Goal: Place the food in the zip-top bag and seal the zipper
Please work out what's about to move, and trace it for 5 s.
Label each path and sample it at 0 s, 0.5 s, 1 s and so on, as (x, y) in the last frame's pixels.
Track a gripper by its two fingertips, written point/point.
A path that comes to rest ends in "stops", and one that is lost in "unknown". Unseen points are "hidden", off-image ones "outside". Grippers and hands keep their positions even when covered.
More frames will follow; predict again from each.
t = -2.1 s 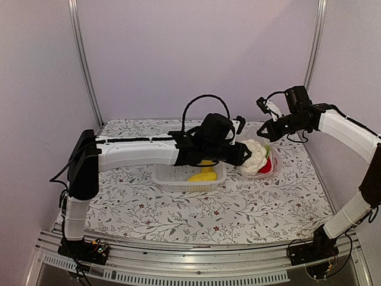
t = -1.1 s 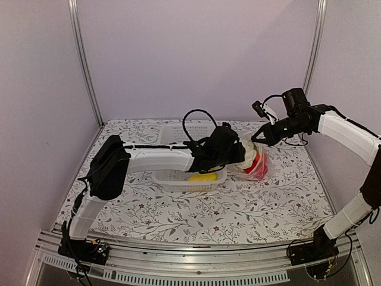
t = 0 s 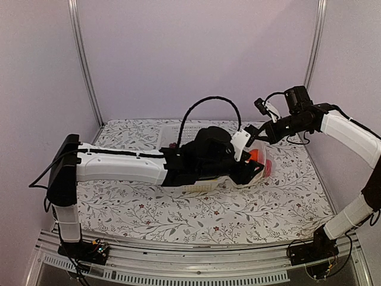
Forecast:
clear zip-top bag: (251, 163) (251, 161) (251, 160) (256, 158) (266, 156) (270, 154) (272, 154) (263, 152) (258, 155) (255, 161) (255, 162)
white cauliflower: (245, 173) (246, 173) (246, 172) (253, 172) (264, 172) (269, 170) (267, 168) (258, 166) (253, 163) stops
red pepper: (264, 167) (263, 167) (264, 167) (270, 169) (282, 172) (286, 171) (286, 170) (272, 167) (261, 151) stops
orange fruit: (254, 157) (249, 158) (250, 158) hidden hidden hidden hidden hidden (246, 147) stops
robot's left gripper: (250, 157)/(262, 167) (239, 184)/(248, 200) (242, 180)/(245, 188) (252, 182)/(252, 183) (275, 141)/(275, 141) (276, 147)/(276, 147) (282, 158)/(282, 158) (269, 134)/(277, 147) (223, 144)/(239, 160) (194, 158)/(212, 168) (183, 153)/(202, 159)
robot's right gripper: (254, 137)/(254, 137) (255, 137)/(255, 137) (255, 139)/(255, 139) (255, 139)/(255, 139) (266, 115)/(266, 115) (268, 117)/(268, 116) (268, 119)/(268, 119) (270, 118)/(270, 118) (263, 134)/(263, 134) (261, 148)/(266, 143) (269, 150)/(270, 150)

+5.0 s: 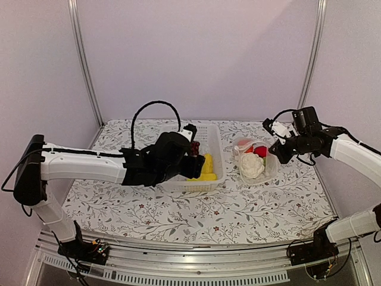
clear zip-top bag: (255, 161) (254, 163) (255, 164) (255, 164) (255, 164) (255, 164) (255, 164) (255, 164) (255, 164) (257, 166) (259, 170)
white cauliflower: (252, 166) (252, 167) (252, 169) (252, 169) (252, 169) (252, 169) (252, 169) (252, 169) (252, 169) (254, 177) (257, 186)
smooth yellow squash: (202, 178) (202, 178) (202, 178) (202, 178) (193, 177) (190, 177) (188, 178) (186, 178) (184, 170) (226, 166) (265, 170)
red pepper: (260, 152) (260, 153) (259, 154) (259, 154) (259, 154) (259, 154) (259, 154) (259, 154) (259, 154) (262, 162) hidden
robot's left gripper: (184, 154)/(204, 160) (170, 146)/(187, 149) (190, 162)/(203, 168) (195, 169)/(207, 179) (190, 173)/(202, 187) (182, 170)/(197, 182) (180, 172)/(195, 182) (181, 174)/(192, 181) (179, 168)/(189, 174) (211, 156)/(221, 165) (261, 163)/(268, 177)
robot's right gripper: (269, 151)/(270, 150) (269, 146)/(269, 146) (266, 152)/(267, 152) (266, 152)/(266, 152) (267, 152)/(267, 152) (267, 152)/(267, 152) (267, 153)/(267, 153) (267, 153)/(267, 152) (268, 153)/(268, 153) (269, 137)/(269, 137) (269, 145)/(269, 145)

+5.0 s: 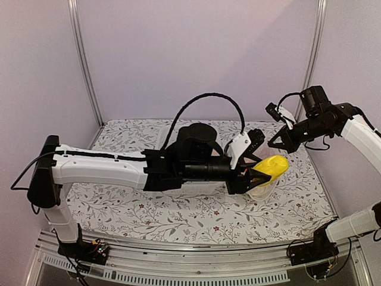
smooth yellow squash: (268, 170) (270, 166) (263, 157) (262, 165) (261, 172) (262, 172) (264, 175) (262, 175) (257, 172) hidden hidden
red pepper: hidden hidden (266, 167) hidden hidden hidden (258, 172) (259, 172) (266, 170) hidden (273, 183)
orange fruit: hidden (236, 185) hidden hidden hidden hidden (239, 172) (239, 173) (240, 176) (240, 193) hidden
robot's left gripper: (262, 164)/(269, 178) (264, 162)/(273, 174) (254, 155)/(266, 164) (250, 147)/(271, 160) (263, 142)/(278, 166) (265, 194)/(269, 215) (259, 197)/(260, 212) (260, 202)/(260, 208) (263, 182)/(263, 182) (258, 169)/(259, 173) (233, 144)/(247, 168)
robot's right gripper: (269, 145)/(269, 144) (268, 142)/(269, 142) (269, 142)/(269, 142) (270, 140)/(271, 140) (270, 139)/(270, 139) (269, 142)/(269, 142) (268, 146)/(268, 146) (268, 148)/(268, 147) (275, 128)/(276, 128) (272, 146)/(272, 146) (275, 136)/(275, 136)

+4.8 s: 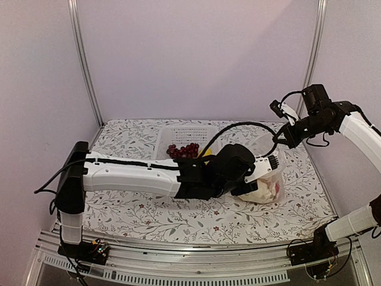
white cauliflower: (259, 191) (256, 188) (255, 190) (256, 189) (257, 189) (257, 189) (258, 188) (259, 187) (260, 184) (260, 182) hidden
yellow corn cob: (203, 158) (203, 158) (203, 158) (203, 157) (204, 156) (205, 140) (246, 145) (265, 163) (264, 171) (262, 173) (266, 176)
red pepper: (274, 187) (270, 175) (270, 175) (268, 172) (268, 173) (268, 173) (268, 171) hidden hidden (278, 173) hidden
robot's left gripper: (247, 158)/(255, 179) (200, 142)/(216, 154) (192, 155)/(206, 161) (194, 158)/(206, 163) (197, 159)/(204, 161) (197, 147)/(202, 149) (238, 147)/(243, 152) (257, 171)/(262, 174) (258, 167)/(263, 168) (256, 162)/(272, 164) (264, 167)/(272, 186)
robot's right gripper: (274, 140)/(274, 140) (272, 146)/(272, 146) (270, 153)/(271, 153) (273, 143)/(274, 143) stops

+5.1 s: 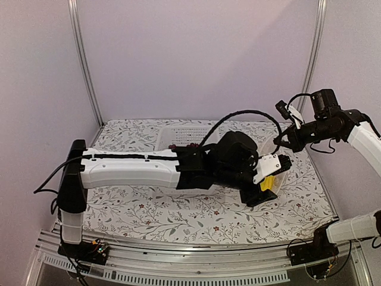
clear zip-top bag: (264, 167) (263, 169) (260, 171) (262, 179) (263, 180) (265, 173) stops
white cauliflower: hidden hidden hidden (261, 198) (261, 198) (263, 192) stops
smooth yellow squash: hidden (261, 164) (262, 164) hidden hidden (254, 170) stops
red pepper: hidden (270, 167) (270, 169) hidden hidden (274, 177) stops
orange fruit: hidden (243, 170) hidden (239, 191) (238, 191) (240, 185) stops
robot's left gripper: (269, 176)/(275, 198) (260, 196)/(260, 208) (264, 198)/(264, 198) (268, 174)/(268, 174) (266, 170)/(268, 176) (234, 142)/(250, 165) (189, 137)/(204, 146) (189, 136)/(198, 140) (191, 145)/(198, 148) (193, 143)/(196, 144) (195, 143)/(195, 143)
robot's right gripper: (275, 142)/(275, 141) (274, 146)/(274, 145) (273, 149)/(273, 148) (272, 154)/(275, 150) (276, 154)/(276, 154) (277, 145)/(278, 145) stops

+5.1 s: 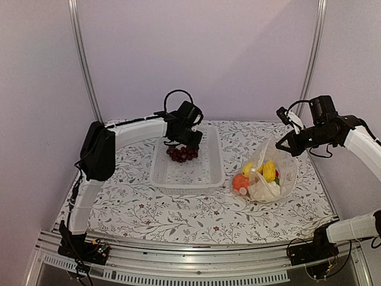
bunch of red grapes: (182, 153) (210, 135) (226, 129) (269, 132) (280, 143) (276, 156) (273, 167) (274, 173) (276, 176) (279, 179) (281, 178)
robot's left gripper: (195, 142)/(195, 142) (208, 114)/(208, 114) (243, 96)/(243, 96) (277, 86)/(277, 86) (288, 111)/(288, 111) (286, 124)/(286, 124) (275, 153)/(275, 153) (269, 157)/(275, 163) (272, 158)/(284, 180) (286, 180)/(288, 200) (272, 196)/(272, 211)

